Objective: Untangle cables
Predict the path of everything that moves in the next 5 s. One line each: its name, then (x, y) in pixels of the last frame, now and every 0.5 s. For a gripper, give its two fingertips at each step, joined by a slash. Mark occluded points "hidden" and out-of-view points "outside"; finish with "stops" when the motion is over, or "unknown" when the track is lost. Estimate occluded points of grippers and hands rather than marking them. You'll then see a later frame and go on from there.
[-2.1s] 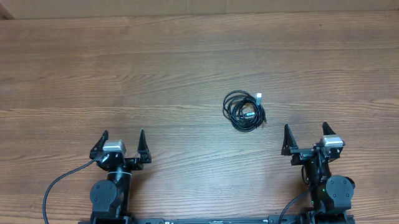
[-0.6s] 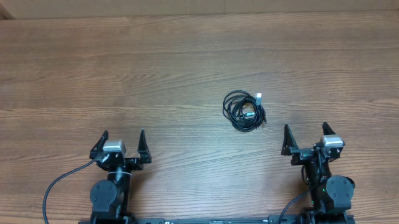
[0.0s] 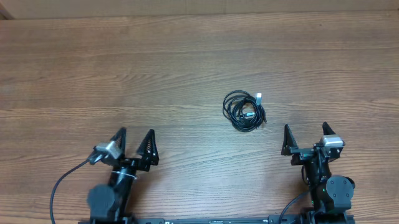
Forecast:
short black USB cable: (244, 110) (244, 110) (244, 110) (244, 110) (244, 110) (244, 110) (245, 110) (245, 109) (245, 108) (236, 106) (218, 103)
coiled black cable bundle: (244, 111) (244, 111) (244, 111) (244, 111) (244, 111) (244, 111) (245, 111) (246, 110) (247, 109) (234, 109) (209, 110)
robot's left gripper: (124, 127)/(150, 129) (81, 115)/(117, 125) (107, 82)/(145, 81) (160, 83)/(194, 84) (163, 87)/(199, 85) (196, 105)/(226, 101) (209, 109)/(236, 102) (220, 107)/(236, 104) (229, 105)/(229, 105) (237, 84)/(237, 84) (226, 87)/(226, 87)

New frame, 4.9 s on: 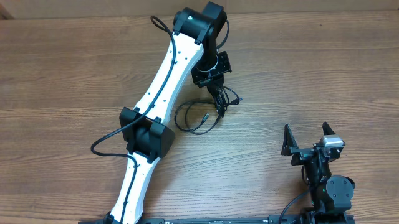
short black USB cable: (218, 103) (219, 101) (221, 101) (230, 101) (243, 103) (242, 103) (241, 103) (243, 102) (234, 95) (217, 84) (201, 78)
coiled black cable bundle: (208, 110) (210, 108) (211, 106) (220, 106) (233, 105) (231, 106) (230, 106) (232, 105) (233, 104) (235, 102) (220, 100)
robot's left gripper: (222, 86)/(222, 86) (223, 86)/(223, 86) (222, 86)/(222, 86) (233, 89)/(233, 89) (246, 91)/(246, 91) (246, 91)/(246, 91) (246, 91)/(246, 91) (246, 91)/(246, 91) (225, 70)/(225, 70) (194, 58)/(194, 58) (195, 48)/(195, 47)
robot's right gripper: (288, 126)/(322, 124) (288, 126)/(322, 124) (287, 125)/(321, 122) (263, 153)/(279, 130) (277, 123)/(301, 119) (259, 113)/(274, 117) (247, 104)/(261, 104) (255, 103)/(256, 103) (271, 104)/(271, 104) (279, 107)/(279, 107) (260, 100)/(263, 101)

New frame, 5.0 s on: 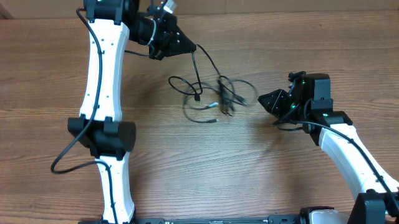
short black USB cable: (201, 78) (173, 78) (222, 106) (217, 99) (203, 98) (211, 92) (235, 80) (216, 92) (191, 126) stops
coiled black cable bundle: (220, 100) (186, 89) (231, 118) (225, 119) (212, 117) (212, 118) (222, 122) (230, 132) stops
robot's left gripper: (195, 48)/(195, 47) (189, 47)/(189, 47) (229, 73)/(229, 73) (236, 77)/(236, 77) (188, 52)/(188, 52) (253, 58)/(253, 58) (260, 49)/(260, 49) outside (156, 46)/(156, 46) (186, 78)/(189, 78) (181, 125)/(203, 131)
robot's right gripper: (260, 100)/(263, 101) (236, 102)/(243, 104) (224, 101)/(233, 107) (237, 117)/(237, 117) (264, 126)/(264, 126) (213, 104)/(223, 109) (220, 94)/(231, 104) (232, 106)/(245, 119) (231, 107)/(251, 123) (267, 90)/(286, 111) (272, 92)/(292, 112)

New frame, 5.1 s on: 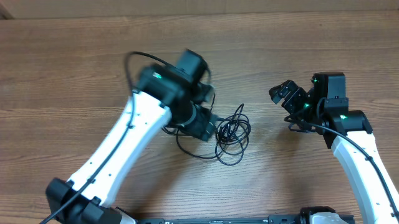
short black USB cable: (192, 126) (192, 126) (192, 126) (192, 128) (192, 128) (192, 128) (192, 128) (192, 128) (191, 127) (191, 128) (197, 119)
robot's left gripper: (185, 126)/(212, 136) (197, 139)/(219, 153) (209, 144)/(220, 154) (199, 155)/(211, 168) (214, 150)/(227, 163) (204, 151)/(215, 163) (205, 155)/(216, 169) (203, 159)/(213, 172) (209, 161)/(210, 161) (223, 138)/(223, 139) (233, 83)/(233, 83)

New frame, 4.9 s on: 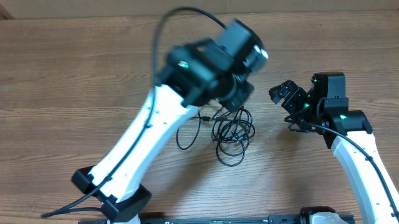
short black USB cable: (198, 121) (173, 96) (131, 68) (124, 78) (122, 81) (122, 81) (122, 73) (128, 50) (140, 37) (168, 31) (122, 39)
robot's left gripper: (235, 90)/(235, 90) outside outside (108, 45)/(120, 41) (113, 76)/(137, 73) (104, 77)/(126, 76) (123, 84)/(123, 84) (118, 37)/(118, 37) outside outside (40, 25)/(46, 18)

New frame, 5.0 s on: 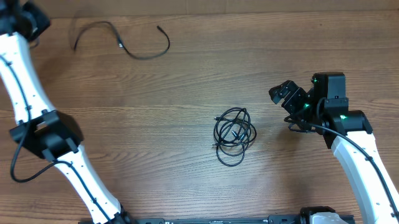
robot's left gripper: (40, 25)/(46, 18) (50, 45)/(61, 35) (113, 46)/(130, 38) (135, 47)/(160, 35) (143, 50)/(173, 47) (146, 57)/(174, 55) (141, 62)/(167, 62) (129, 60)/(156, 61) (125, 47)/(153, 41) (121, 48)/(150, 41) (88, 59)/(119, 57)

